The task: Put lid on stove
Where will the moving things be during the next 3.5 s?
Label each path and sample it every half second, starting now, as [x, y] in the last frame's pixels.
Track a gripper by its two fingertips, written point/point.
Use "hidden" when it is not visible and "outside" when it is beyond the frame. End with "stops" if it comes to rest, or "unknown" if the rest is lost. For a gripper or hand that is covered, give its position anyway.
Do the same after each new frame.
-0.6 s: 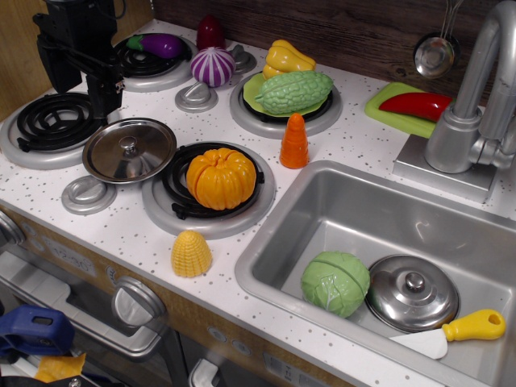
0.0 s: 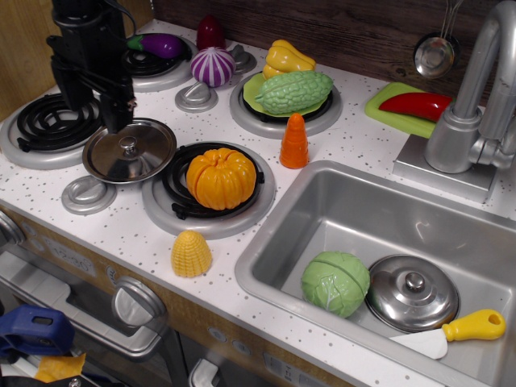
silver metal lid: [130, 150] [130, 150] [130, 150] [131, 150] [134, 151] [126, 141] [79, 102] [50, 90]
black robot gripper: [78, 108]/[115, 132] [91, 118]/[128, 142] [104, 128]/[140, 151] [115, 138]/[148, 159] [117, 145]/[138, 158] [107, 138]/[123, 147] [62, 96]/[78, 106] [31, 82]/[46, 94]

